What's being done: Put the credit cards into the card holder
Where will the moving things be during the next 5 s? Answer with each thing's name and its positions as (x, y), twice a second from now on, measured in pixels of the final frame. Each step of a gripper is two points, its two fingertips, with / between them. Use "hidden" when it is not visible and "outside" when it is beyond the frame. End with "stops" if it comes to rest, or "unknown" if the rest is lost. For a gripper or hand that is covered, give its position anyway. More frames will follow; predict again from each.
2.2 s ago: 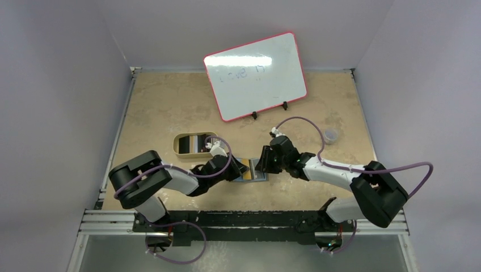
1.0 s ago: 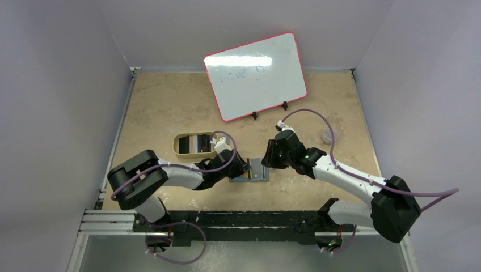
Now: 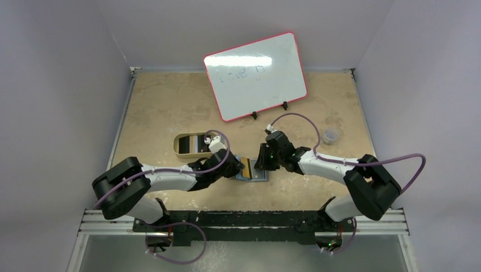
gold credit card with black stripe: (245, 168) (247, 168) (248, 168) (250, 169) (250, 169) (250, 170) (252, 170) stops
robot's left gripper: (243, 165)/(244, 165) (246, 165)/(247, 165) (246, 166)/(247, 166) (245, 167)/(246, 167) (245, 166)/(246, 166) (245, 166)/(246, 166) (249, 168)/(250, 168) (251, 168)/(252, 168) (253, 168)/(255, 168) (249, 170)/(253, 169) (249, 170)/(254, 168)
robot's right gripper: (255, 166)/(258, 166) (257, 166)/(260, 167) (260, 166)/(264, 166) (261, 165)/(264, 166) (259, 165)/(262, 165) (266, 168)/(270, 169) (267, 169)/(270, 169) (266, 169)/(269, 169) (266, 169)/(269, 169) (269, 164)/(275, 165) (275, 167)/(282, 168)

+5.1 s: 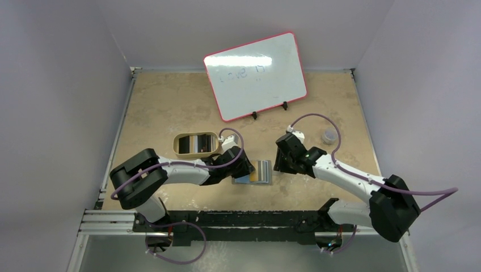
grey card holder: (252, 172) (252, 172) (252, 172) (253, 171) (257, 171) (257, 171) (258, 170) (259, 170) (263, 171) stops
robot's left gripper: (249, 170)/(254, 168) (248, 170)/(254, 168) (249, 169)/(254, 167) (253, 169)/(258, 167) (258, 167)/(264, 167) (244, 162)/(253, 161) (227, 162)/(228, 162) (242, 166)/(243, 166) (256, 169)/(257, 169) (259, 165)/(260, 164) (266, 165)/(267, 165)
robot's right gripper: (275, 167)/(283, 168) (276, 161)/(284, 163) (277, 168)/(278, 168) (275, 168)/(275, 168) (274, 169)/(274, 169) (273, 169)/(273, 169) (272, 169)/(272, 169) (268, 167)/(268, 167) (265, 168)/(265, 168) (272, 170)/(273, 170) (276, 169)/(276, 169)

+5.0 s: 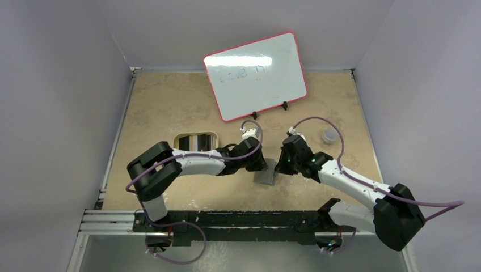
robot's left gripper: (266, 166)/(267, 165) (265, 167)/(266, 167) (264, 166)/(266, 166) (258, 167)/(262, 167) (267, 170)/(269, 170) (263, 168)/(264, 168) (259, 158)/(262, 157) (253, 165)/(256, 165) stops

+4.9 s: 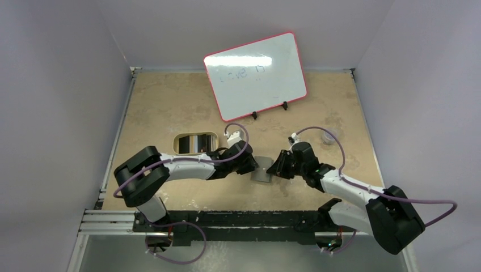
robot's left gripper: (255, 166)/(258, 165) (246, 162)/(253, 160) (249, 166)/(257, 164) (253, 164)/(256, 163) (253, 164)/(256, 163) (253, 164)/(256, 163) (253, 165)/(256, 164) (253, 166)/(256, 165) (253, 166)/(256, 165) (255, 165)/(259, 164) (255, 163)/(258, 162)
robot's right gripper: (267, 171)/(269, 172) (267, 170)/(269, 171) (268, 171)/(270, 172) (270, 161)/(273, 161) (272, 165)/(275, 166) (269, 167)/(271, 168) stops

